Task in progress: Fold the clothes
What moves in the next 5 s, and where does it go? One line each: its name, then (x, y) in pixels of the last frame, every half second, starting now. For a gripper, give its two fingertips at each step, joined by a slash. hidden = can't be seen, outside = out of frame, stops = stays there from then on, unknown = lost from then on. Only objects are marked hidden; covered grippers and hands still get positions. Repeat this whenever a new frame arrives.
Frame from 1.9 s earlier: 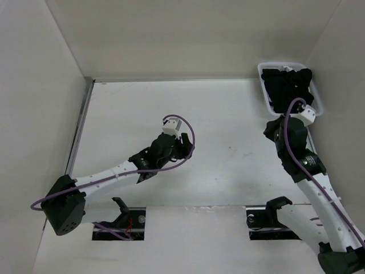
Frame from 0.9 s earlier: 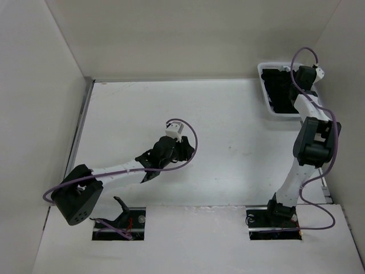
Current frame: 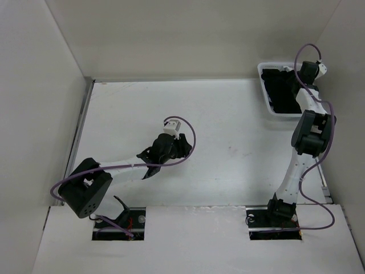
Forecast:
black tank top: (287, 88) (287, 86) (246, 96) (197, 139) (197, 120) (226, 111) (205, 140) (193, 140) stops
robot's left gripper: (184, 145)/(191, 146) (182, 142)/(190, 142) (154, 124)/(161, 122) (149, 129)/(155, 125) (151, 136)/(158, 133) (142, 124)/(149, 121) (145, 126)/(152, 123) (154, 141)/(162, 139) (165, 161)/(172, 161) (167, 170)/(174, 170) (166, 168)/(172, 167)
robot's right gripper: (292, 82)/(292, 82) (299, 41)/(299, 41) (268, 14)/(268, 14) (202, 46)/(202, 46) (210, 46)/(210, 46) (249, 25)/(249, 25) (198, 37)/(198, 37) (208, 76)/(211, 77) (216, 173)/(222, 174) (216, 183)/(222, 184) (217, 176)/(217, 176)

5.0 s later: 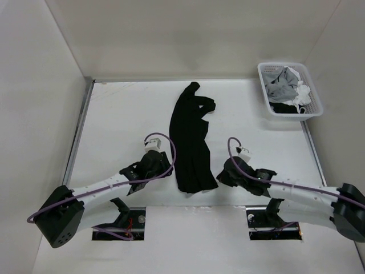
black tank top: (191, 139) (191, 139) (191, 139) (191, 139) (208, 136) (211, 139) (211, 140) (205, 130) (198, 131) (198, 138) (199, 140)
robot's left gripper: (166, 168)/(172, 167) (165, 169)/(172, 169) (166, 168)/(172, 168) (166, 167)/(172, 166) (166, 168)/(172, 167) (184, 176)/(192, 176) (198, 177)/(207, 176) (193, 159)/(194, 158) (167, 135)/(170, 134) (149, 167)/(158, 164) (150, 167)/(157, 165)
robot's right gripper: (217, 176)/(217, 176) (225, 152)/(228, 154) (218, 182)/(222, 183) (212, 183)/(212, 183) (243, 134)/(243, 134) (246, 134)/(246, 134) (242, 131)/(242, 131) (236, 125)/(236, 125) (233, 133)/(233, 133) (233, 163)/(233, 163) (233, 158)/(233, 158)

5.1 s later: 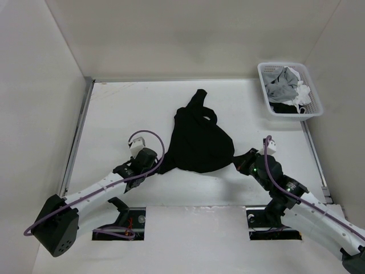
black tank top: (198, 140) (198, 140) (198, 140) (192, 129) (189, 109) (191, 84) (193, 59) (190, 82) (186, 145) (185, 139) (187, 118)
robot's left gripper: (149, 167)/(156, 165) (150, 169)/(156, 167) (152, 167)/(154, 166) (144, 127)/(146, 126) (65, 81)/(66, 80) (119, 71)/(121, 70) (104, 32)/(105, 30) (119, 88)/(121, 87) (121, 154)/(122, 153) (132, 129)/(133, 128) (141, 81)/(146, 77)
robot's right gripper: (232, 157)/(232, 157) (232, 157)/(232, 157) (232, 157)/(232, 157) (243, 134)/(243, 134) (330, 82)/(330, 82) (243, 60)/(243, 60) (247, 8)/(247, 8) (245, 90)/(245, 90) (228, 185)/(228, 185) (228, 144)/(228, 144) (227, 83)/(228, 84)

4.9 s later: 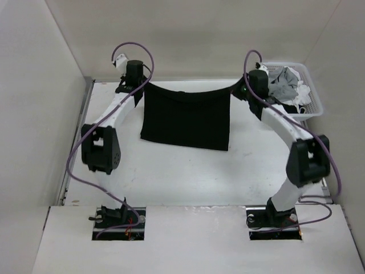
black tank top: (187, 118) (188, 120) (188, 120) (188, 120) (187, 120) (187, 120) (187, 125) (187, 133) (187, 141) (186, 138) (185, 137)
robot's left gripper: (141, 80)/(143, 78) (138, 123)/(143, 119) (141, 140)/(145, 135) (142, 136)/(144, 133) (142, 136)/(143, 135) (141, 137)/(142, 136) (134, 123)/(135, 121) (108, 109)/(108, 108) (135, 122)/(136, 121) (137, 101)/(138, 99) (132, 131)/(133, 129)
robot's right gripper: (230, 88)/(230, 88) (224, 117)/(224, 117) (224, 141)/(224, 141) (225, 145)/(228, 147) (228, 147)/(233, 150) (226, 145)/(227, 146) (232, 132)/(232, 132) (260, 124)/(260, 124) (232, 120)/(232, 120) (228, 101)/(228, 101) (234, 137)/(234, 137)

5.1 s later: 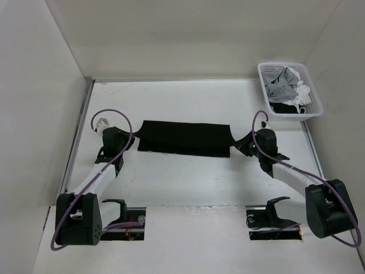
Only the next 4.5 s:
black tank top: (185, 138) (186, 141) (186, 142) (189, 142) (196, 142) (187, 143) (183, 142) stops
robot's left gripper: (132, 134)/(133, 133) (130, 147)/(132, 143) (147, 138)/(150, 136) (157, 134)/(160, 132) (157, 132)/(160, 130) (140, 127)/(142, 124) (146, 130)/(149, 127) (156, 144)/(160, 141) (145, 146)/(151, 143) (144, 146)/(151, 143)
robot's right gripper: (233, 143)/(233, 143) (228, 157)/(231, 159) (228, 151)/(231, 153) (234, 148)/(234, 148) (228, 122)/(228, 122) (173, 128)/(173, 128) (179, 137)/(179, 137) (234, 146)/(234, 146) (229, 144)/(236, 147) (229, 143)/(236, 146)

